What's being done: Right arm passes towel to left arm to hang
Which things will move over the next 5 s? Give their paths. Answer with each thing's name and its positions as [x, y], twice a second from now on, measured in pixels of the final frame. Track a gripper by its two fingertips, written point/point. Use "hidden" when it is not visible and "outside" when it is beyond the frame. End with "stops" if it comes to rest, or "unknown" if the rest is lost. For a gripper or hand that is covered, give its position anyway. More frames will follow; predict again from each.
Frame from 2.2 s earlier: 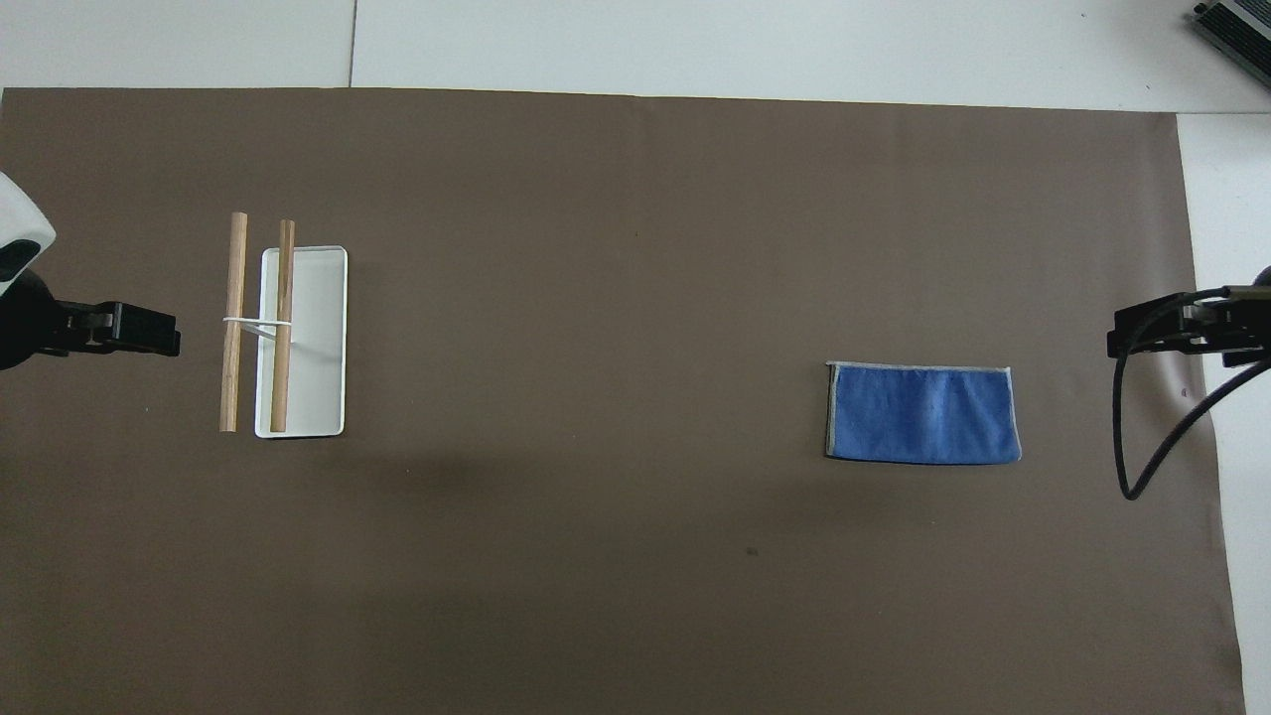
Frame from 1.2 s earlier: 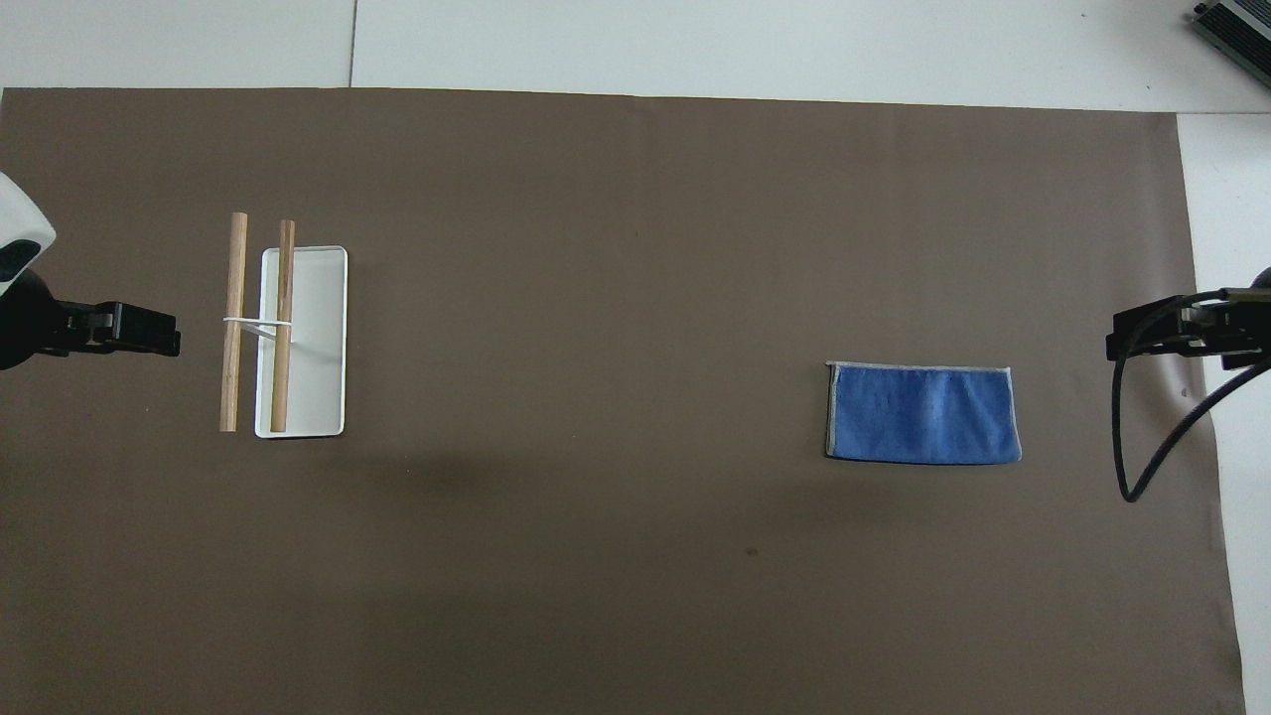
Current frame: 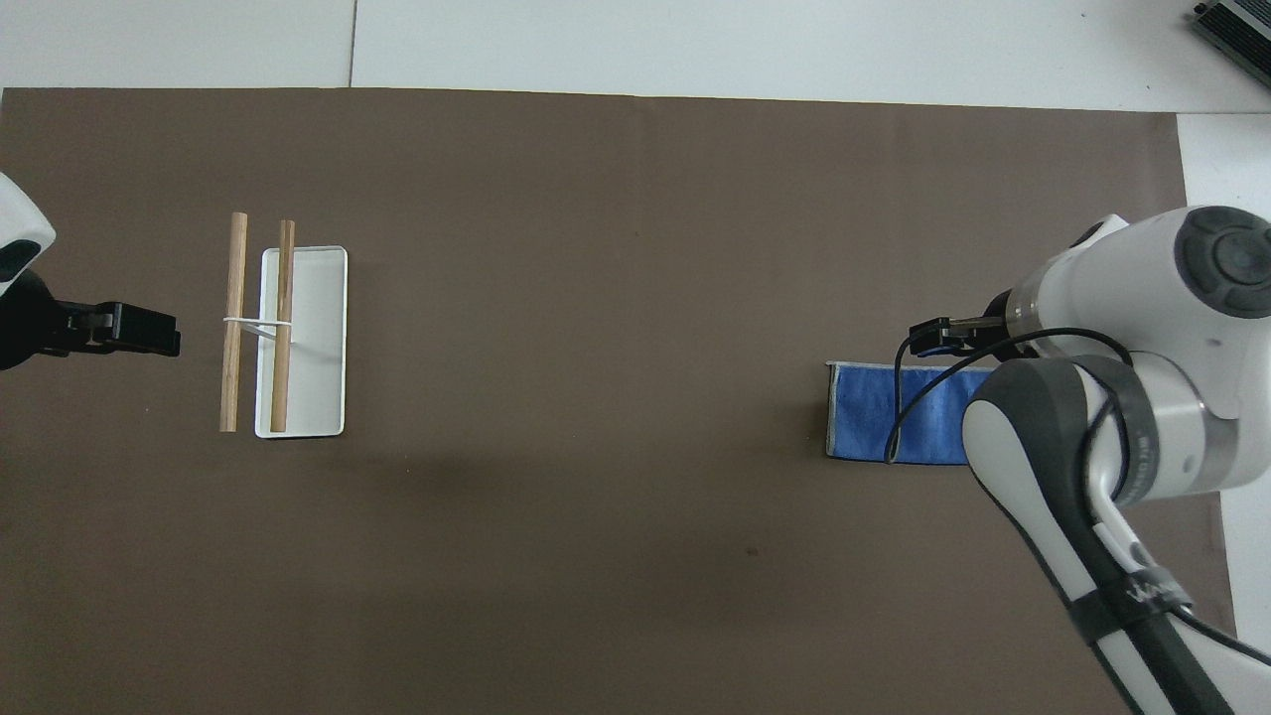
blue towel: [924, 413] [924, 413] [923, 412] [918, 403] [901, 365] [863, 299] [769, 259] [695, 242] [607, 245] [539, 261] [491, 281]
robot's left gripper: [168, 343]/[64, 344] [168, 343]/[64, 344] [168, 343]/[64, 344] [168, 343]/[64, 344] [168, 343]/[64, 344] [168, 343]/[64, 344] [168, 343]/[64, 344] [174, 344]/[71, 344] [228, 328]/[139, 358] [330, 240]/[285, 321] [402, 221]/[384, 314]
robot's right gripper: [993, 348]/[914, 348] [960, 388]/[891, 387] [959, 405]/[893, 404] [926, 395]/[910, 395] [920, 354]/[917, 354] [888, 286]/[885, 286] [795, 247]/[793, 245] [731, 231]/[729, 229] [647, 234]/[646, 231] [572, 257]/[572, 254] [528, 276]/[527, 273]

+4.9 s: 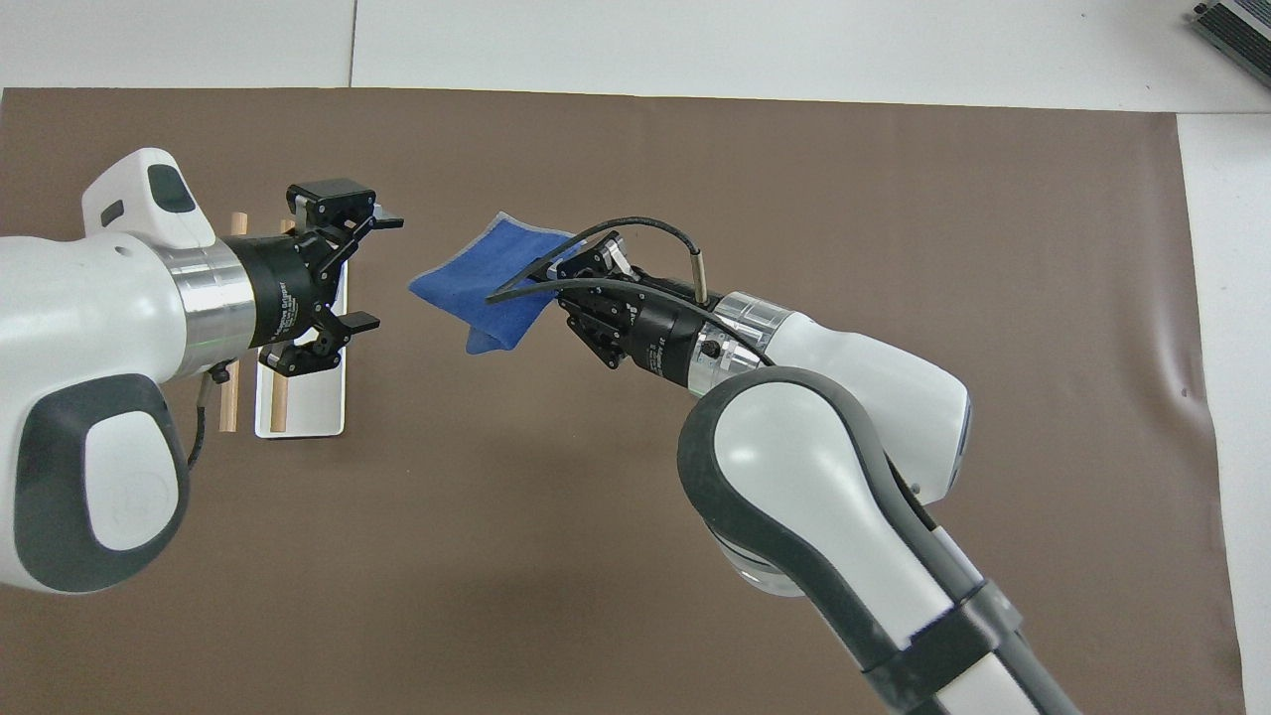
blue towel: [493, 280] [484, 284] [473, 300] [470, 305] [381, 304] [324, 296] [297, 311] [242, 310] [251, 318] [263, 322] [275, 320]
robot's left gripper: [385, 221]/[363, 313] [422, 222]/[409, 313] [436, 248]/[429, 289] [431, 279]/[430, 281] [350, 262]/[350, 264] [275, 265]/[275, 267] [248, 269]/[247, 271] [153, 269]/[153, 271] [163, 306]/[163, 308] [181, 327]/[181, 336] [142, 305]/[145, 373]
robot's right gripper: [534, 272]/[533, 269] [512, 286]/[512, 282] [497, 297]/[496, 294] [495, 299]/[494, 296] [507, 303]/[502, 282] [658, 289]/[622, 235] [807, 264]/[743, 243] [975, 261]/[896, 254] [1096, 300]/[1002, 291] [1229, 339]/[1123, 321] [1216, 368]/[1112, 351]

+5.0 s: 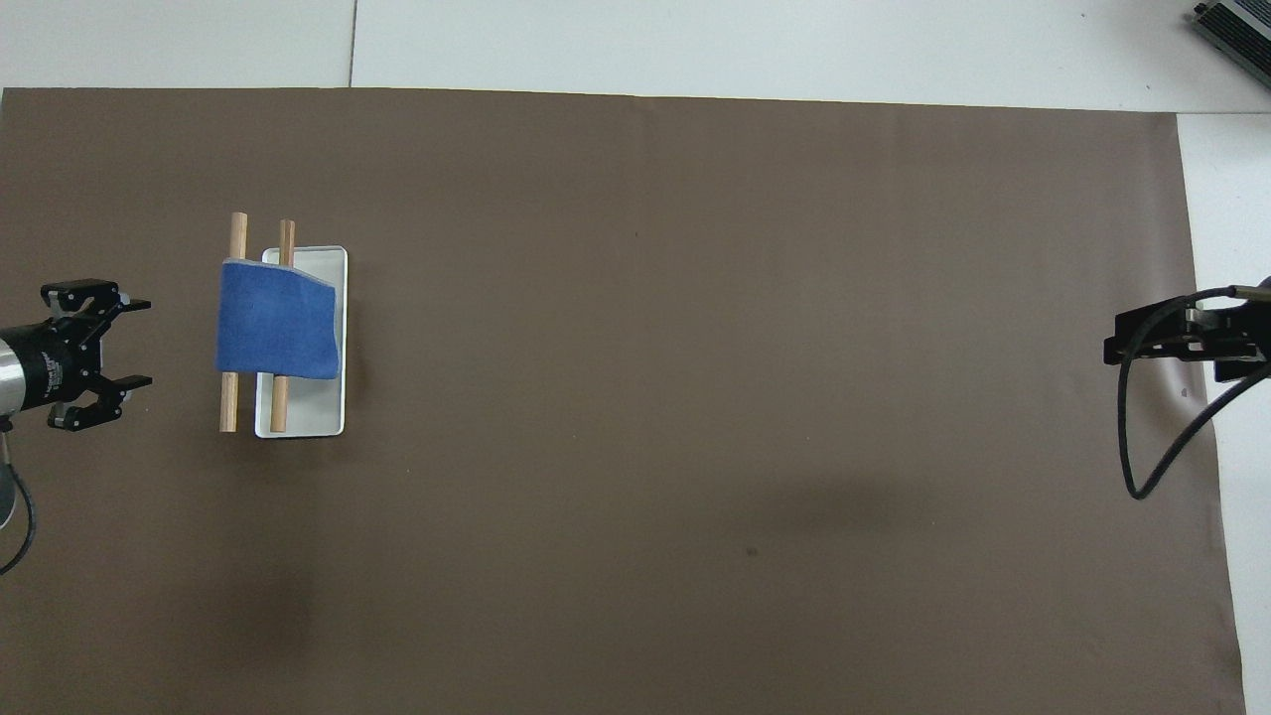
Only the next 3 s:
robot's left gripper: [139, 305]/[142, 374] [95, 288]/[82, 360] [34, 261]/outside [110, 288]/[41, 341] [108, 335]/[22, 349] [108, 350]/[11, 354] [119, 349]/[4, 353]

